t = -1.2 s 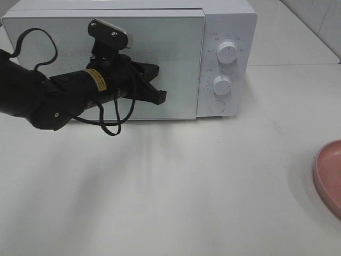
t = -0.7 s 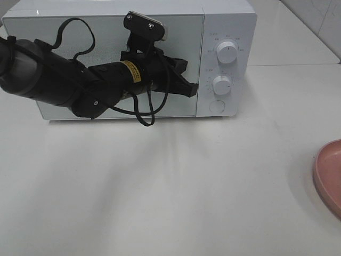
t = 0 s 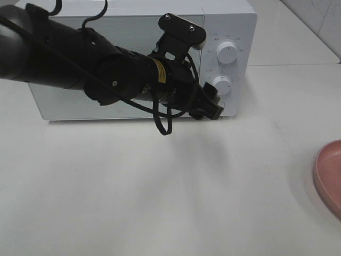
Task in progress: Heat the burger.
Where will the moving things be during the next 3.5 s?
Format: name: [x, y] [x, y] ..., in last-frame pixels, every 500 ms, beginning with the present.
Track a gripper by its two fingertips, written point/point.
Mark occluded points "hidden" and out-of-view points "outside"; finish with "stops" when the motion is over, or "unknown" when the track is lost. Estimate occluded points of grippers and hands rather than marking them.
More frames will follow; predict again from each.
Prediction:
black robot gripper: [220, 114]/[215, 93] [154, 124]/[160, 108] [85, 127]/[91, 117] [30, 130]/[36, 124] outside outside outside outside

